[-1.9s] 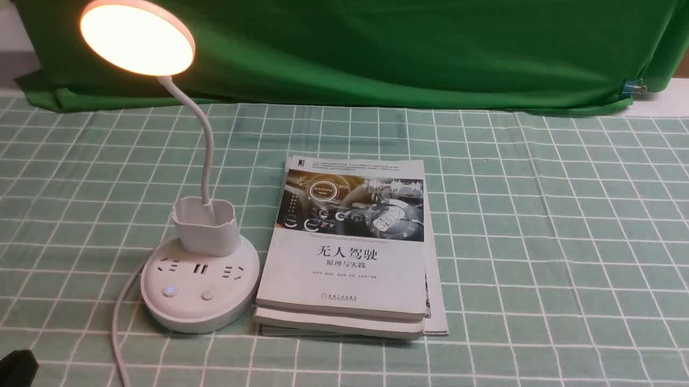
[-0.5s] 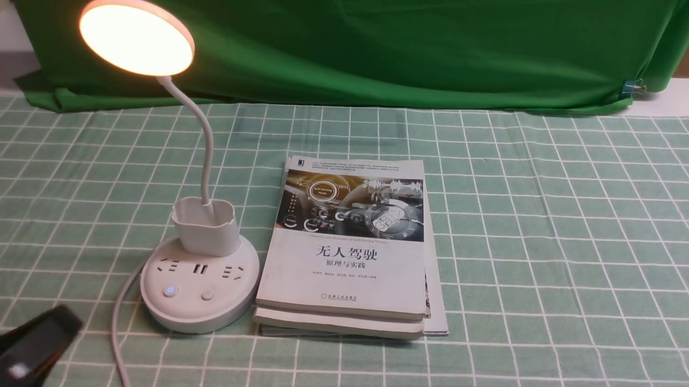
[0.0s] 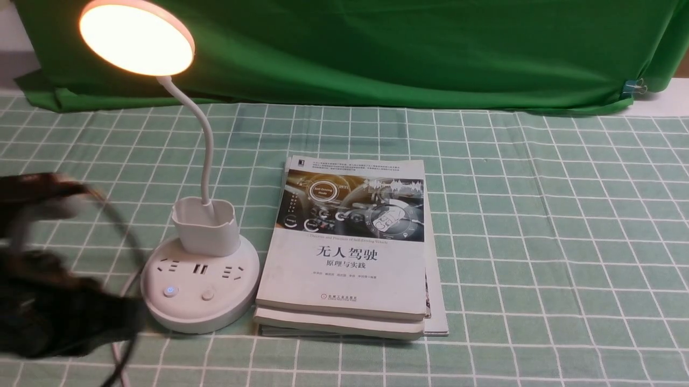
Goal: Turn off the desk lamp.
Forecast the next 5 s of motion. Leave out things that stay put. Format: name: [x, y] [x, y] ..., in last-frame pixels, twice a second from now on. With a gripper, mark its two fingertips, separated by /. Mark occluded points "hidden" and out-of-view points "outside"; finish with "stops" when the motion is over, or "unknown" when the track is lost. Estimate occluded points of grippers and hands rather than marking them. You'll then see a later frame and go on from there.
robot's left gripper: [123, 328]/[123, 328] [199, 317]/[199, 317] [215, 299]/[215, 299] [217, 298]/[217, 298] [215, 295]/[215, 295] [217, 303]/[217, 303] [217, 283]/[217, 283] [218, 298]/[218, 298] [217, 298]/[217, 298] [217, 302]/[217, 302] [216, 285]/[216, 285]

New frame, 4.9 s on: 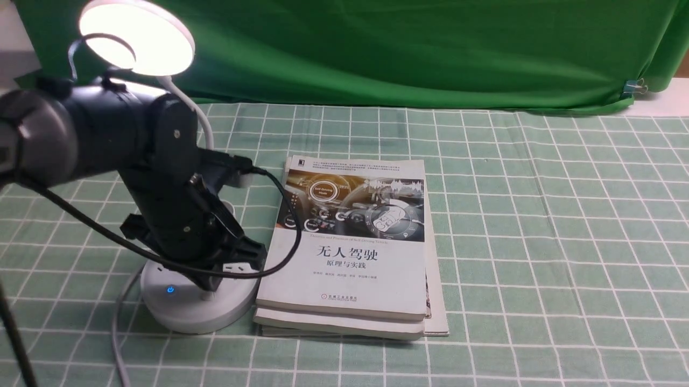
robot's left gripper: [218, 289]/[218, 289] [215, 302]/[215, 302] [214, 286]/[214, 286] [208, 269]/[208, 269] [219, 294]/[219, 294] [207, 252]/[207, 252] [104, 247]/[104, 247] [53, 351]/[53, 351] [46, 356]/[46, 356] [22, 372]/[22, 372] [21, 370]/[21, 370]

